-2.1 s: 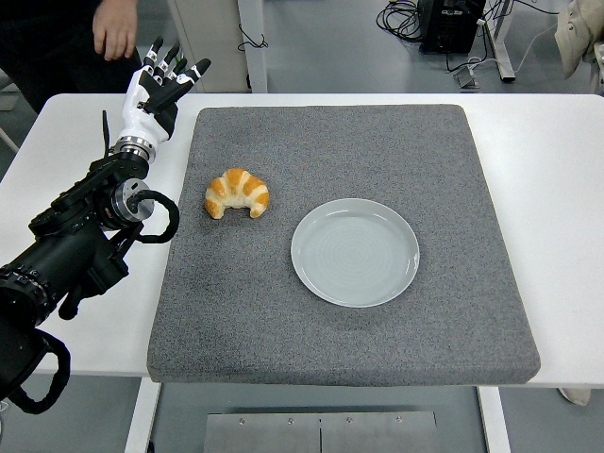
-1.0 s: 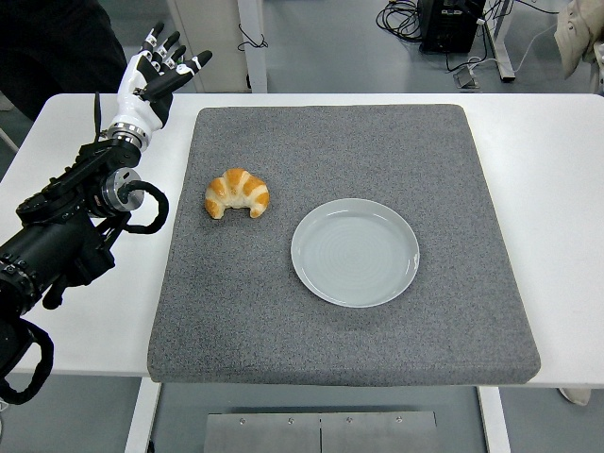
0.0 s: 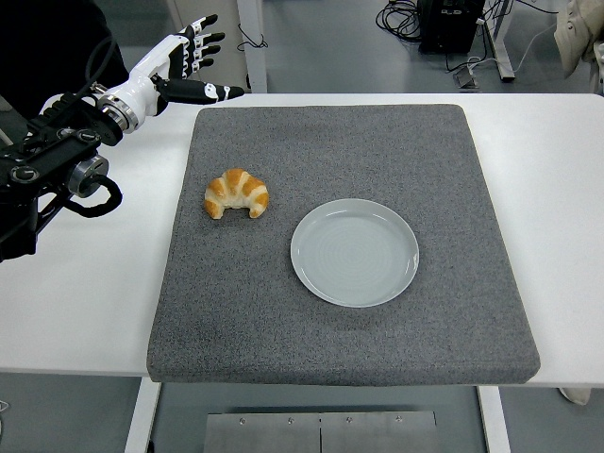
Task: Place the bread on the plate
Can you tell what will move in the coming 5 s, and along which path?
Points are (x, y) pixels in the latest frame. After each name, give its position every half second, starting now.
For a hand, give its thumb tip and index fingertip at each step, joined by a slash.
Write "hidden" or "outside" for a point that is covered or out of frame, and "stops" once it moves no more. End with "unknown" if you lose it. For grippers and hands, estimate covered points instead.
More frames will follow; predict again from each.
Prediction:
golden croissant: (237, 193) (237, 193) (237, 193) (237, 193) (237, 193) (237, 193) (238, 193) (240, 191) (236, 163) (227, 110) (226, 68)
black and white robot hand: (243, 92)/(216, 17) (246, 142)/(247, 56) (242, 179)/(262, 97) (236, 200)/(267, 123) (232, 209)/(267, 135) (234, 210)/(268, 142) (238, 209)/(268, 156) (242, 205)/(267, 172) (240, 174)/(261, 147) (232, 120)/(252, 89) (232, 79)/(252, 46)

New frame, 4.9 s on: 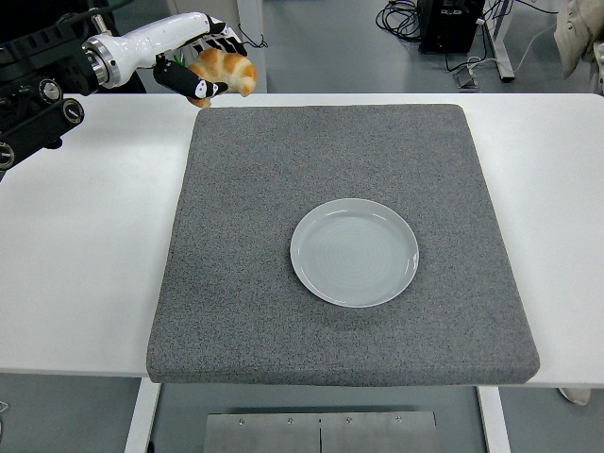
golden croissant: (221, 76) (243, 46) (315, 65) (376, 89) (381, 134) (372, 174) (367, 210) (362, 231) (355, 242) (353, 246) (351, 241)
black and white robot hand: (226, 87)/(246, 54) (250, 56)/(269, 22) (320, 77)/(344, 42) (381, 103)/(410, 67) (385, 148)/(415, 119) (376, 187)/(406, 162) (371, 222)/(401, 200) (366, 243)/(394, 223) (359, 254)/(387, 234) (356, 260)/(384, 239) (345, 268)/(396, 199)

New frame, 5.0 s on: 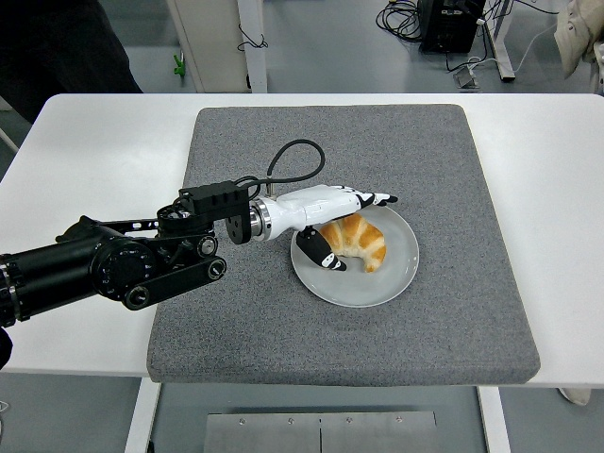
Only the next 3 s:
black and white robot hand: (345, 268)/(396, 199) (362, 248)/(407, 167) (364, 184)/(387, 88) (354, 119)/(350, 22) (318, 67)/(288, 0) (267, 29)/(224, 0) (232, 17)/(182, 0)

